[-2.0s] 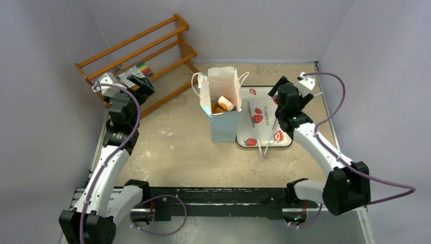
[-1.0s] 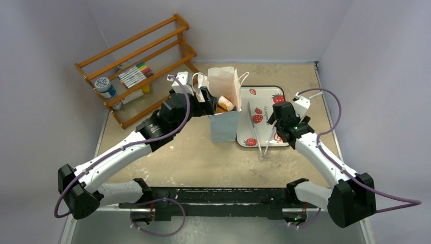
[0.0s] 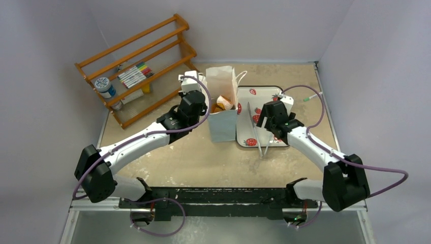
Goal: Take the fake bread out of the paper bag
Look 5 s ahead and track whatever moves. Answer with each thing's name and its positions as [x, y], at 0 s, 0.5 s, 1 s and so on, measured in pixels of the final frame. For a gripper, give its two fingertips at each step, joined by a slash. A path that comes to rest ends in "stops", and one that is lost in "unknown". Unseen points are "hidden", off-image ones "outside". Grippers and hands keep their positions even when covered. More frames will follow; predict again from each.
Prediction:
light blue paper bag: [221, 105] [212, 104] [190, 105] [185, 114] [182, 119] [179, 124] [175, 127] [172, 127] stops
long bread loaf: [224, 104] [215, 104] [189, 106] [188, 114] [183, 120] [177, 126] [174, 129] stops
golden-brown bread piece: [216, 109] [212, 109] hidden [186, 116] [181, 124] [177, 132] [175, 136] stops
metal tongs: [262, 129] [262, 129] [262, 129] [262, 129] [260, 127] [258, 126] [252, 129] [234, 141] [222, 146] [212, 147] [205, 144]
robot's left gripper: [198, 94]/[200, 94] [195, 89]/[196, 89] [177, 81]/[178, 81] [179, 97]/[180, 97] [174, 104]/[175, 104] [172, 109]/[173, 109] [171, 115]/[171, 115] [171, 117]/[172, 117] stops
robot's right gripper: [262, 122]/[280, 127] [257, 125]/[274, 129] [254, 129]/[272, 132] [254, 135]/[272, 138] [257, 133]/[267, 135] [251, 130]/[261, 131] [246, 134]/[256, 134] [232, 148]/[239, 146] [219, 153]/[226, 150] [209, 155]/[217, 150] [202, 152]/[210, 146]

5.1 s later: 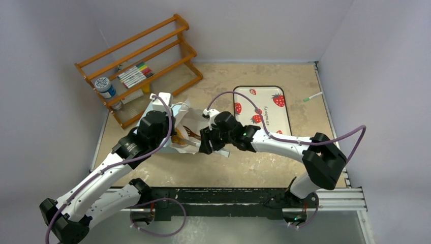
light blue paper bag: [171, 128] [170, 129] [169, 130] [165, 131] [161, 130] [158, 132] stops
long bread loaf: [172, 131] [171, 131] [173, 131] [182, 127] [180, 128] [174, 131] [171, 133] stops
metal tongs: [203, 143] [201, 142] [203, 141] [213, 141] [212, 144] [205, 145] [202, 147] [203, 148] [203, 148] stops
robot's left gripper: [174, 118]/[175, 119] [174, 120]/[175, 120] [172, 119]/[173, 119] [169, 121]/[170, 121] [166, 119]/[167, 119] [167, 123]/[167, 123] [167, 124]/[168, 124] [166, 124]/[167, 124] [165, 124]/[166, 124] [163, 123]/[164, 123] [167, 124]/[168, 124]
robot's right gripper: [200, 150]/[208, 144] [203, 146]/[206, 144] [204, 146]/[208, 143] [215, 146]/[219, 143] [219, 149]/[224, 146] [200, 148]/[204, 146] [203, 155]/[210, 150] [205, 156]/[211, 151] [208, 151]/[213, 147] [209, 148]/[214, 144] [202, 157]/[206, 153]

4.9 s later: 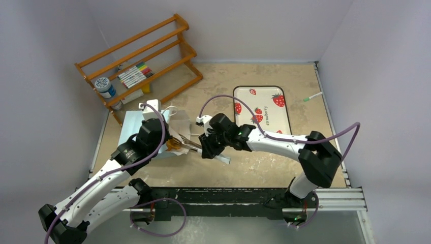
long bread loaf: [170, 135] [170, 136] [175, 130] [184, 123] [192, 123] [200, 120] [205, 77] [251, 44] [252, 85] [244, 90] [244, 95]
golden-brown bread piece: [170, 144] [168, 145] [168, 144] hidden hidden [154, 144] stops
metal tongs: [201, 150] [195, 153] [202, 146] [214, 143] [215, 149] [212, 156] [208, 115] [243, 76] [246, 109] [241, 117] [243, 122]
robot's left gripper: [167, 124]/[168, 124] [167, 125]/[168, 125] [163, 124]/[164, 124] [157, 121]/[158, 121] [152, 122]/[152, 122] [146, 124]/[147, 123] [145, 126]/[145, 125] [146, 127]/[147, 126] stops
robot's right gripper: [203, 156]/[207, 152] [199, 159]/[203, 156] [205, 148]/[208, 144] [216, 147]/[220, 143] [217, 160]/[222, 157] [212, 162]/[218, 159] [206, 122]/[213, 121] [243, 81]/[249, 80] [249, 117]/[253, 114] [240, 119]/[246, 119] [240, 127]/[245, 129]

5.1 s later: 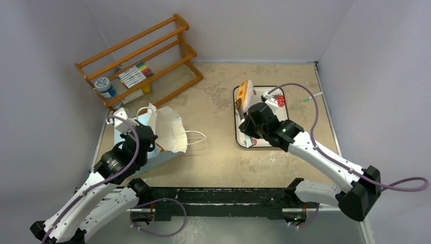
light blue paper bag: [151, 136] [151, 136] [151, 136] [151, 136] [152, 136] [152, 136] [152, 135] [152, 134] [152, 135] [159, 137] [167, 140]
long bread loaf: [244, 96] [240, 96] [241, 99] [242, 99] [244, 100] [244, 102] [245, 103] stops
metal tongs: [243, 123] [241, 121] [244, 122] [245, 122] [248, 124] [249, 124] [252, 126] [256, 128] [261, 123] [265, 112] [262, 104]
robot's left gripper: [149, 127]/[150, 126] [150, 127]/[151, 126] [150, 126]/[151, 126] [151, 127]/[152, 126] [152, 127]/[153, 126] [152, 127]/[153, 126] [153, 126]/[154, 126] [154, 125]/[155, 125] [155, 125]/[155, 125] [166, 127]/[167, 127] [182, 133]/[183, 133]
robot's right gripper: [241, 127]/[246, 129] [239, 125]/[243, 127] [241, 125]/[245, 127] [243, 125]/[246, 128] [244, 127]/[248, 130] [245, 127]/[250, 132] [248, 130]/[254, 134] [252, 133]/[258, 138] [257, 127]/[264, 131] [261, 115]/[266, 119] [256, 106]/[261, 109]

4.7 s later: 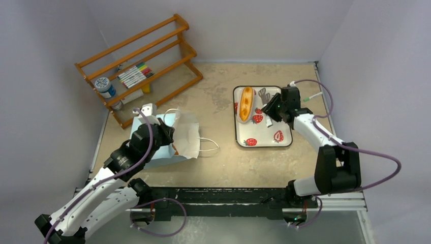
light blue paper bag: [164, 138] [168, 140] [172, 138] [173, 137] [174, 137] [179, 136] [185, 137] stops
golden-brown bread piece: [170, 149] hidden [175, 150] [178, 149] [179, 148] hidden hidden hidden hidden hidden hidden
metal tongs: [266, 107] [259, 103] [267, 94] [251, 114] [237, 135] [231, 150] [229, 157] [229, 158] [230, 158] [228, 160] [225, 160]
robot's left gripper: [173, 128]/[174, 128] [186, 135]/[186, 135] [183, 131]/[183, 131] [186, 132]/[186, 132] [189, 127]/[190, 127] [206, 139]/[206, 140] stops
robot's right gripper: [262, 110]/[266, 114] [255, 106]/[259, 109] [263, 97]/[267, 100] [250, 109]/[255, 110] [236, 141]/[240, 140] [229, 156]/[232, 156] [228, 162]/[230, 161] [227, 162]/[229, 161] [227, 163]/[229, 161] [227, 165]/[229, 164] [223, 165]/[225, 164]

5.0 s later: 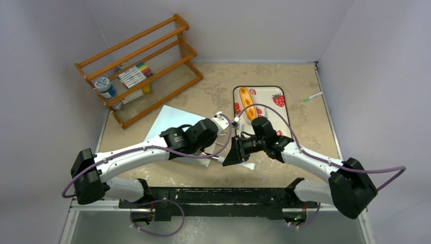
metal tongs: [224, 160] [219, 154] [219, 153] [225, 154] [229, 155] [231, 156] [231, 161] [230, 159] [229, 155] [228, 150] [227, 147]
robot's left gripper: [205, 137]/[205, 137] [205, 136]/[205, 137] [201, 132]/[202, 133] [197, 131]/[198, 131] [194, 129]/[195, 130] [193, 130]/[194, 131] [193, 130]/[194, 130] [194, 130]/[195, 130] [196, 131]/[197, 132] [195, 130]/[196, 131] [186, 127]/[186, 128]
robot's right gripper: [223, 165]/[224, 163] [218, 160]/[220, 159] [217, 158]/[220, 157] [223, 159]/[226, 157] [227, 159]/[230, 158] [230, 160]/[233, 160] [231, 168]/[235, 168] [228, 164]/[232, 165] [225, 161]/[229, 163] [223, 156]/[226, 157] [227, 153]/[230, 154]

